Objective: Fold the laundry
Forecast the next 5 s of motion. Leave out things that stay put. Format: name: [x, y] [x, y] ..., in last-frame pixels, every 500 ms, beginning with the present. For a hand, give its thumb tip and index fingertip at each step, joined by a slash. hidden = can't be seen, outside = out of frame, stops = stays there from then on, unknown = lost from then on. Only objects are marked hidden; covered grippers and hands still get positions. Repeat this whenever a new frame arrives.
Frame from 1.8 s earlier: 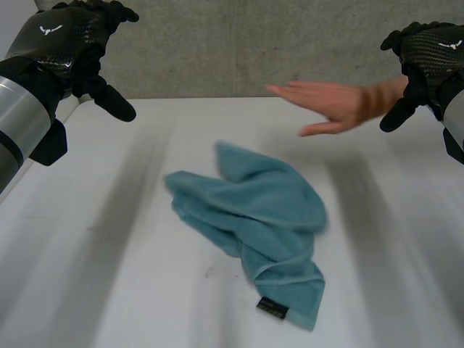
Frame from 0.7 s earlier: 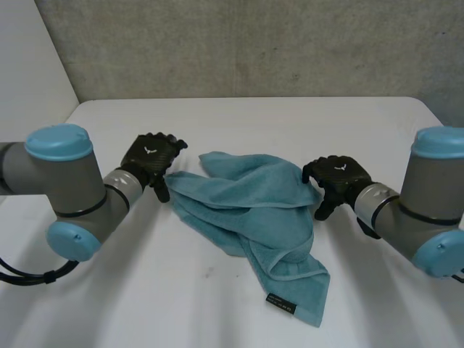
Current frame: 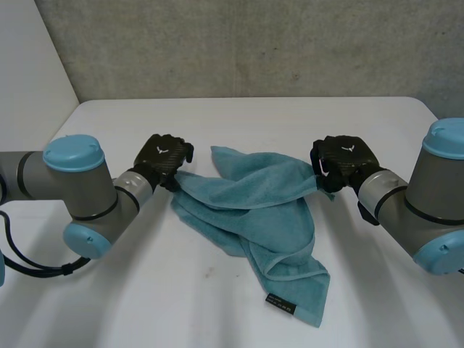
teal towel: [255, 217] [254, 213] [189, 143] [151, 134] [158, 162] [180, 168] [253, 176] [253, 198] stops
left robot hand: [177, 189]/[189, 160] [175, 171]/[183, 149] [142, 80]/[149, 64] [133, 64]/[145, 35] [149, 104]/[163, 65] [159, 126]/[174, 87] [172, 159]/[182, 126] [176, 183]/[185, 157] [171, 181]/[180, 156] stops
right robot hand: [323, 186]/[317, 173] [329, 170]/[321, 157] [358, 77]/[349, 66] [313, 131]/[308, 95] [248, 191]/[247, 149] [235, 160]/[236, 135] [309, 142]/[303, 117] [328, 212]/[316, 169] [328, 250]/[319, 204] [320, 259]/[315, 224] [320, 250]/[317, 223]

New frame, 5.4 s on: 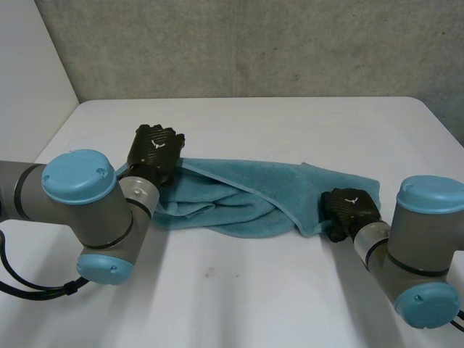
teal towel: [254, 196] [255, 190] [250, 194] [248, 186] [233, 96] [235, 126] [239, 166] stops
left robot hand: [170, 183]/[179, 158] [171, 190]/[180, 165] [165, 189]/[172, 165] [160, 160]/[166, 137] [140, 89]/[146, 59] [147, 160]/[156, 115] [137, 225]/[148, 175] [111, 233]/[121, 193] [115, 232]/[124, 198] [118, 227]/[126, 200] [120, 222]/[128, 201]
right robot hand: [331, 236]/[325, 218] [384, 165]/[380, 143] [385, 179]/[378, 161] [388, 160]/[378, 144] [397, 83]/[390, 58] [414, 127]/[408, 104] [433, 168]/[427, 148] [442, 170]/[437, 151] [439, 175]/[433, 157] [438, 178]/[432, 160] [436, 181]/[431, 164]

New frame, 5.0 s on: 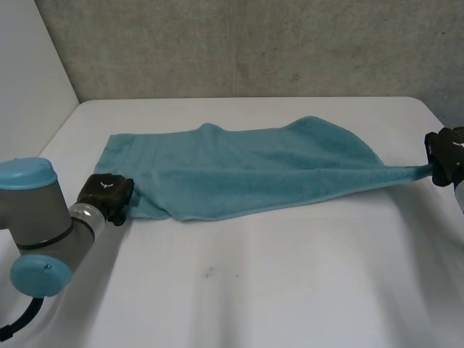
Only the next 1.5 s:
teal towel: [239, 168] [257, 172] [245, 152] [239, 102]
left robot hand: [120, 222]/[128, 201] [72, 176]/[77, 153] [39, 119]/[44, 99] [33, 25]/[38, 7]
right robot hand: [436, 181]/[431, 164] [455, 186]/[447, 170] outside outside

